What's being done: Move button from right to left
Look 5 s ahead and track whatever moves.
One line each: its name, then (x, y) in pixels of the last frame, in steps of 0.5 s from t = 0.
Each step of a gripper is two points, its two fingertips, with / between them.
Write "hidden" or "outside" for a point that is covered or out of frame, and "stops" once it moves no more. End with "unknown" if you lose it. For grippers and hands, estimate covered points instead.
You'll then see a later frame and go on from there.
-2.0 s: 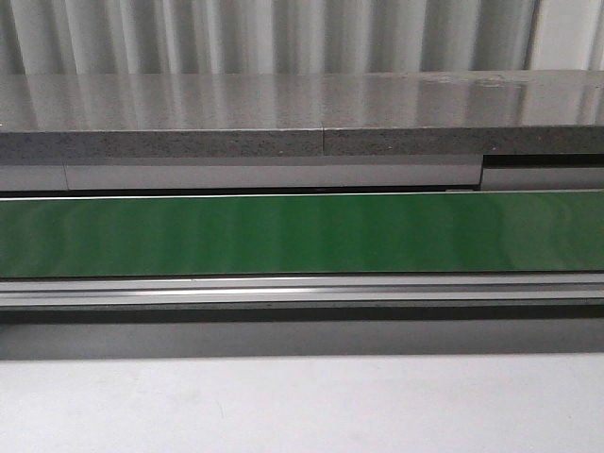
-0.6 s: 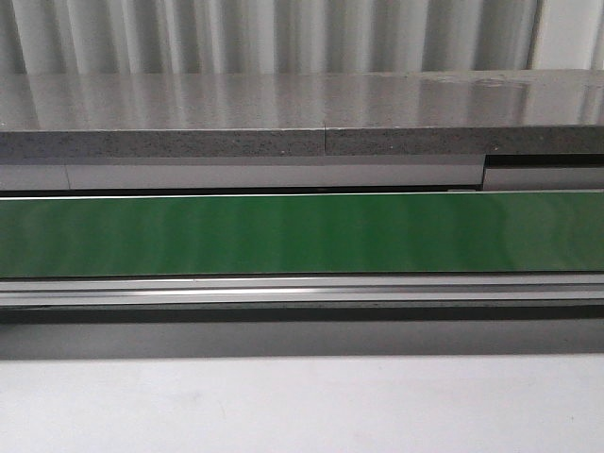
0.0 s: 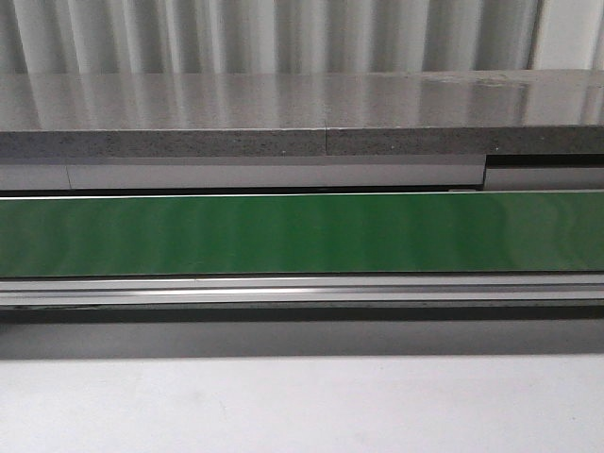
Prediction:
yellow push button with blue base: hidden hidden hidden hidden hidden hidden hidden hidden hidden (602, 205) (586, 209)

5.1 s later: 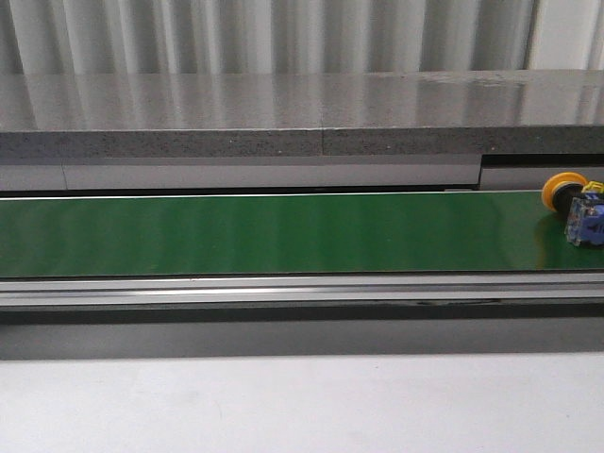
yellow push button with blue base: (582, 210) (547, 211) (512, 212) (478, 212) (444, 212) (408, 213) (369, 213) (331, 213) (301, 202) (273, 182) (119, 105)
robot's left gripper: outside outside outside outside outside outside/(7, 101) (175, 133)/(248, 128) (257, 199)/(334, 196) (265, 239)/(327, 239) (264, 222)/(294, 223) (85, 101)/(116, 103)

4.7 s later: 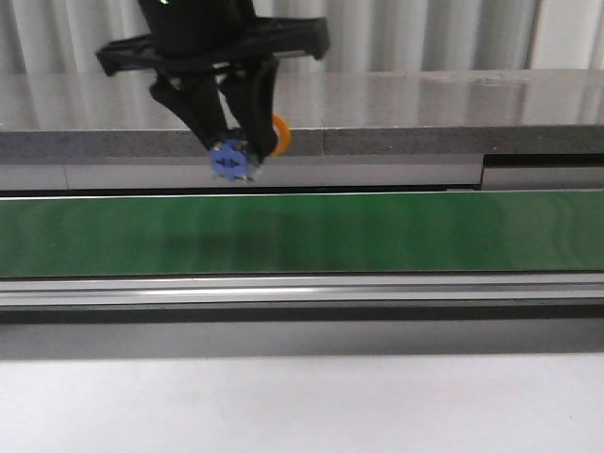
yellow push button with blue base: (248, 147) (33, 76) hidden hidden hidden hidden hidden hidden hidden hidden hidden
robot's left gripper: (224, 164)/(254, 164) outside/(29, 95) outside outside outside outside outside outside outside outside outside

